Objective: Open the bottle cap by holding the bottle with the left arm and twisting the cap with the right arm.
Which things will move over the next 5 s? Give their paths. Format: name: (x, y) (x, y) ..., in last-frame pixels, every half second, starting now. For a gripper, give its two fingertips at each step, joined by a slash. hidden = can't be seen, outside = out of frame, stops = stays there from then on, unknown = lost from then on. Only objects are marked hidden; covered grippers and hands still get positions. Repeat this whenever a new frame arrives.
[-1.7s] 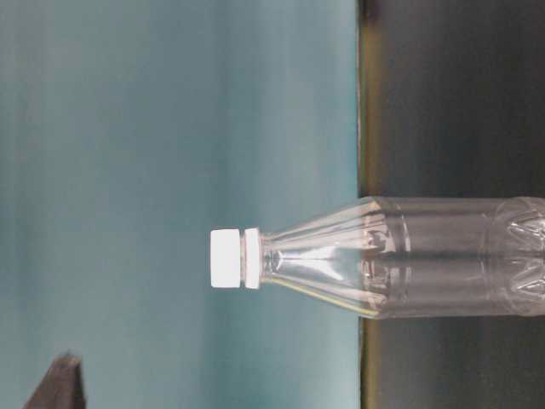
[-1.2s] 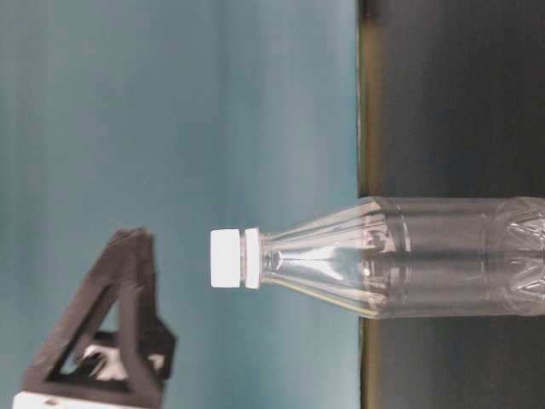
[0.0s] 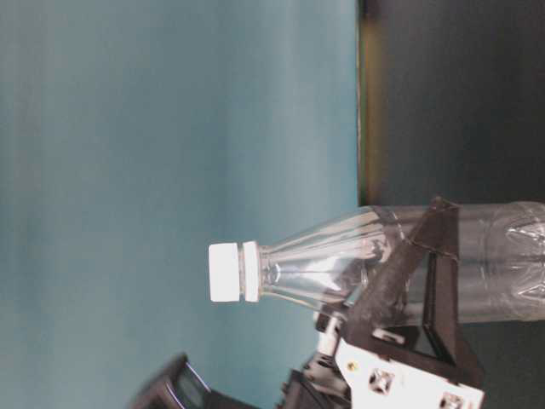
white bottle cap: (224, 272) (224, 269) (225, 266) (225, 263) (225, 265) (225, 269) (225, 271) (225, 270) (224, 267) (223, 260) (223, 258)
left gripper: outside outside outside outside (136, 110)/(80, 151) (179, 169)/(138, 241) (218, 216)/(188, 295) (242, 243)/(222, 299) (232, 249)/(222, 284) (227, 267)/(223, 256) (227, 273)/(224, 249)
right gripper: (444, 202)/(393, 240) (472, 207)/(419, 243) (501, 212)/(445, 245) (530, 217)/(471, 247) (530, 219)/(472, 249) stops

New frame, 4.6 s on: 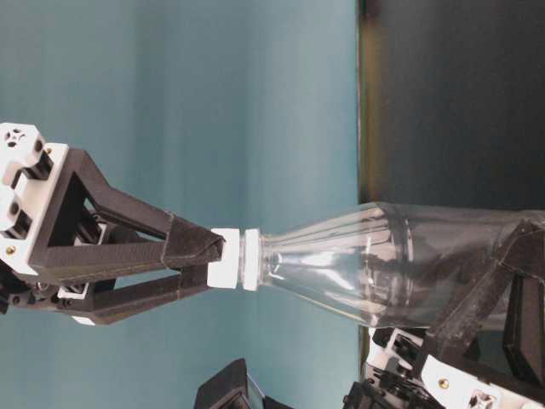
white bottle cap: (223, 258) (223, 258) (223, 262) (223, 261) (222, 255) (223, 261) (223, 265) (222, 265) (223, 267) stops
left gripper: (227, 273)/(224, 248) (226, 273)/(224, 249) (197, 268)/(194, 237) (170, 248)/(160, 254) (145, 218)/(122, 292) (191, 217)/(174, 306) (233, 228)/(224, 302) (235, 242)/(229, 286) (230, 259)/(230, 273) (228, 278)/(233, 259) (228, 282)/(234, 256)

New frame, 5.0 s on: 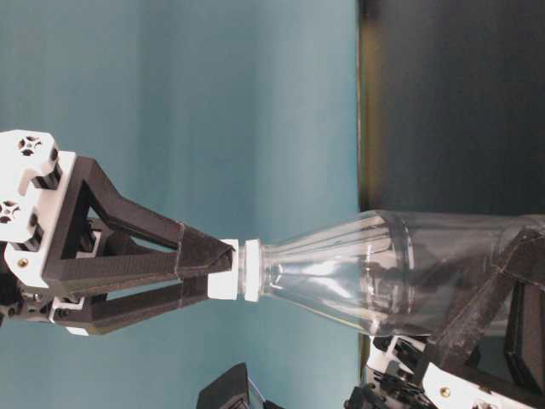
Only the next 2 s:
left gripper: (228, 282)/(234, 256) (227, 279)/(234, 254) (152, 230)/(145, 195) (83, 151)/(61, 117) (85, 99)/(52, 67)

